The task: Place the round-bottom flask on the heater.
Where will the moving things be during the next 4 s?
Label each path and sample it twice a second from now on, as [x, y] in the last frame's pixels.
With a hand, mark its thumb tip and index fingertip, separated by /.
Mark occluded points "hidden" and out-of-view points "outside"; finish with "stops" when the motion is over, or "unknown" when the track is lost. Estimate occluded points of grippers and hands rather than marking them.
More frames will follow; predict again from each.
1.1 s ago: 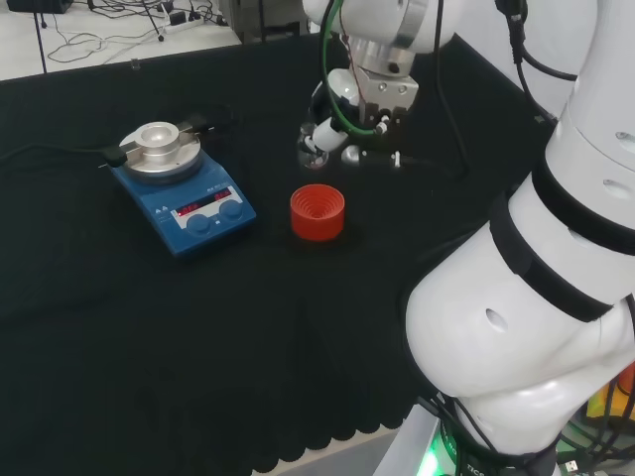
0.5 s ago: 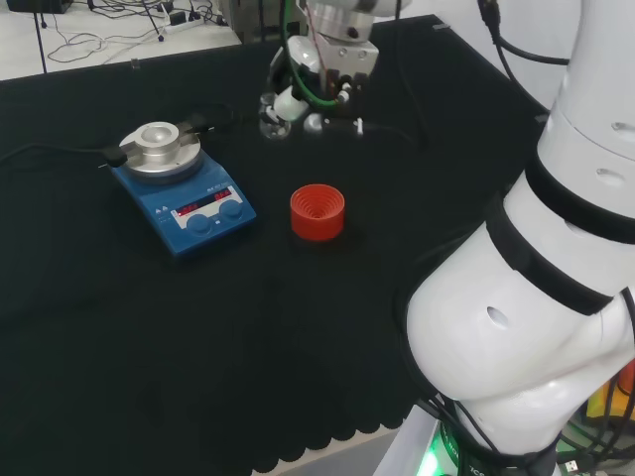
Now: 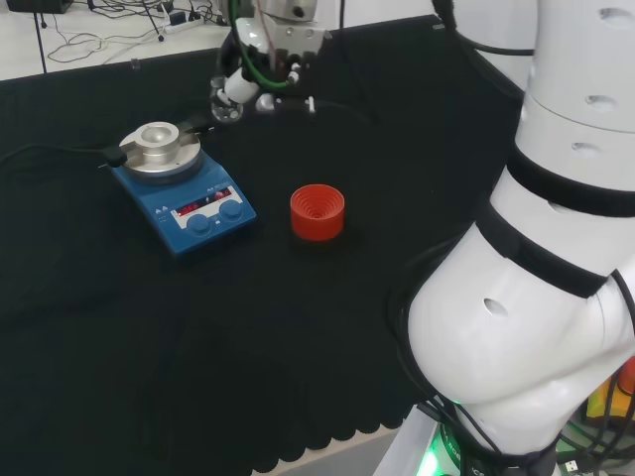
clear round-bottom glass flask: [225, 102] [185, 98] [163, 103] [153, 111] [150, 115] [155, 120] stops
robot hand: [221, 96]/[220, 78] [180, 92]/[179, 74] [157, 96]/[156, 79] [148, 103]/[146, 85] [144, 107]/[142, 90] [150, 111]/[148, 94] [150, 109]/[149, 93] stops

